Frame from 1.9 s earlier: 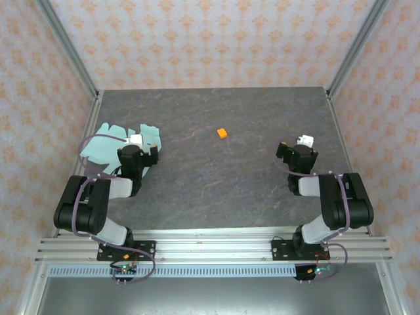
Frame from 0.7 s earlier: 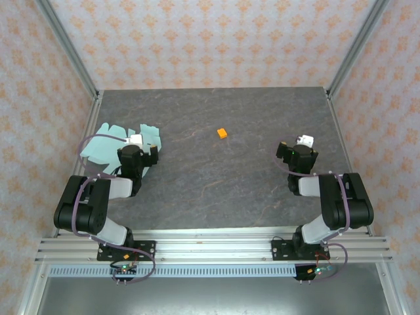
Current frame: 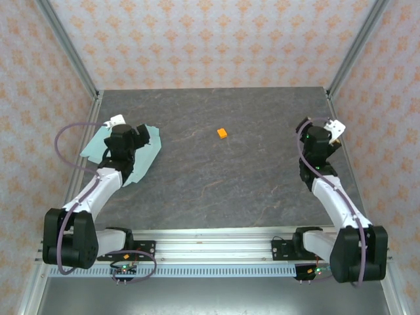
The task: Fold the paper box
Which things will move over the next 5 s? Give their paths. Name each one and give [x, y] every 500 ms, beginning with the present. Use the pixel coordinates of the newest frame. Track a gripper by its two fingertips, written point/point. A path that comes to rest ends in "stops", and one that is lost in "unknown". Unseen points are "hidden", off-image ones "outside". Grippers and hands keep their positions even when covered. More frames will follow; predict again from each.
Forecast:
mint green paper box blank: [123, 150] [123, 150] [122, 151] [120, 156] [141, 152] [158, 150] [159, 155] [161, 160] [163, 165] [183, 158] [212, 143]
robot's left gripper: [117, 136]/[140, 128] [142, 155]/[161, 152] [146, 157]/[159, 156] [151, 157]/[154, 157] [159, 147]/[160, 147] [172, 132]/[172, 132] [173, 132]/[173, 132] [173, 131]/[173, 131] [173, 131]/[173, 130] [159, 123]/[176, 111] [146, 115]/[171, 116]
robot's right gripper: [311, 121]/[331, 137] [270, 128]/[289, 138] [268, 130]/[286, 141] [267, 132]/[286, 142] [257, 136]/[276, 144] [212, 150]/[228, 144] [195, 154]/[209, 144] [189, 159]/[200, 149] [194, 153]/[195, 152] [207, 144]/[207, 144] [241, 120]/[241, 120]

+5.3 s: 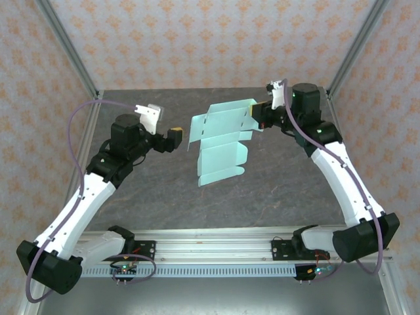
mint green paper box blank: [222, 138] [221, 140] [221, 140] [221, 140] [221, 142] [221, 146] [221, 151] [220, 153] stops
robot's left gripper: [156, 121]/[179, 129] [149, 116]/[173, 126] [171, 116]/[192, 131] [166, 102]/[187, 118] [182, 95]/[198, 114] [200, 103]/[204, 112] [201, 117]/[201, 117] [201, 122]/[201, 122] stops
robot's right gripper: [251, 108]/[251, 108] [253, 115]/[253, 115] [252, 116]/[252, 116] [252, 121]/[252, 121] [250, 127]/[250, 127] [249, 129]/[249, 129] [248, 132]/[252, 129] [237, 136]/[245, 125] [236, 139]/[241, 132] stops

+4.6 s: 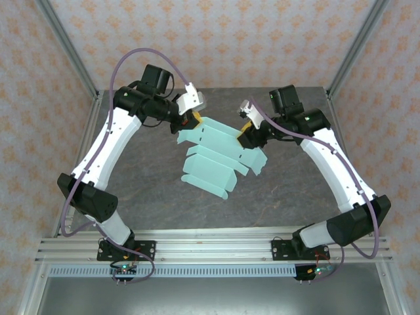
mint green paper box blank: [219, 155] [219, 155] [219, 155] [217, 155] [214, 155] [212, 156] [215, 160] [217, 162] [217, 163] [214, 163] [213, 162]
robot's left gripper: [201, 122]/[201, 122] [202, 122]/[202, 122] [201, 121]/[201, 122] [178, 110]/[187, 121] [158, 132]/[173, 136] [166, 135]/[181, 138] [183, 128]/[192, 136] [193, 135]/[193, 135] [195, 134]/[195, 134] stops
robot's right gripper: [237, 139]/[241, 133] [238, 139]/[241, 133] [239, 136]/[239, 136] [241, 137]/[241, 137] [239, 137]/[239, 137] [236, 136]/[236, 136] [237, 142]/[237, 142] [239, 139]/[240, 138] [241, 139]/[241, 139] [239, 137]/[239, 136] [238, 135]/[238, 135]

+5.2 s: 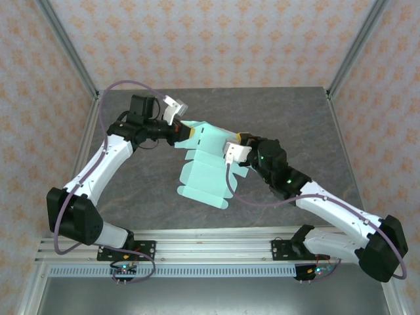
mint green paper box blank: [213, 161] [214, 161] [216, 158] [218, 155] [213, 158] [212, 160] [212, 162] [213, 163] [214, 164] stops
robot's left gripper: [194, 131]/[194, 131] [194, 131]/[194, 131] [181, 128]/[189, 133] [176, 148]/[187, 152] [190, 159]/[199, 162] [212, 160]/[214, 160] [215, 164]/[216, 164] [217, 166]/[219, 166] [219, 166]/[220, 166] [222, 164]/[223, 165] [222, 164]/[222, 164]
robot's right gripper: [239, 135]/[239, 134] [239, 133]/[239, 133] [244, 133]/[244, 133] [242, 137]/[242, 137] [240, 144]/[240, 144] [239, 147]/[239, 147] [239, 148]/[239, 148] [239, 151]/[239, 151] [240, 151]/[241, 151] [236, 153]/[236, 153] [235, 155]/[235, 155]

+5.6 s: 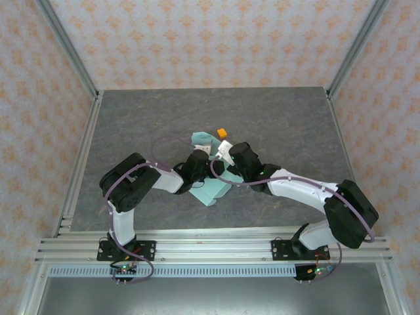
robot's left gripper: [219, 165]/[223, 165] [209, 169]/[215, 169] [205, 177]/[208, 177] [205, 177]/[207, 177] [198, 173]/[202, 173] [172, 153]/[178, 151] [172, 147]/[181, 145] [187, 134]/[197, 132] [195, 140]/[205, 139] stops
robot's right gripper: [236, 152]/[236, 152] [237, 150]/[237, 150] [236, 149]/[237, 149] [233, 149]/[233, 149] [234, 146]/[234, 146] [231, 144]/[231, 143] [227, 143]/[227, 143] stops

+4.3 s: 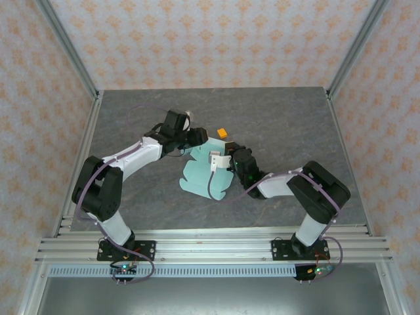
mint green paper box blank: [209, 165] [209, 165] [210, 164] [210, 163] [209, 163] [211, 152] [214, 159] [215, 159] [214, 158] [219, 161] [217, 161]
robot's left gripper: [196, 139]/[206, 137] [195, 140]/[206, 136] [199, 140]/[206, 137] [193, 142]/[202, 137] [178, 161]/[189, 159] [183, 156]/[194, 156] [185, 150]/[196, 152] [192, 146]/[201, 149] [202, 147]/[208, 148] [208, 150]/[214, 152] [202, 148]/[211, 150]
robot's right gripper: [226, 143]/[226, 143] [226, 143]/[226, 143] [226, 143]/[226, 143] [227, 142]/[227, 142] [227, 143]/[227, 143] [232, 133]/[232, 132] [233, 138]/[233, 138] [233, 139]/[233, 139] [233, 138]/[233, 138] [234, 140]/[235, 140] [236, 141]/[236, 141]

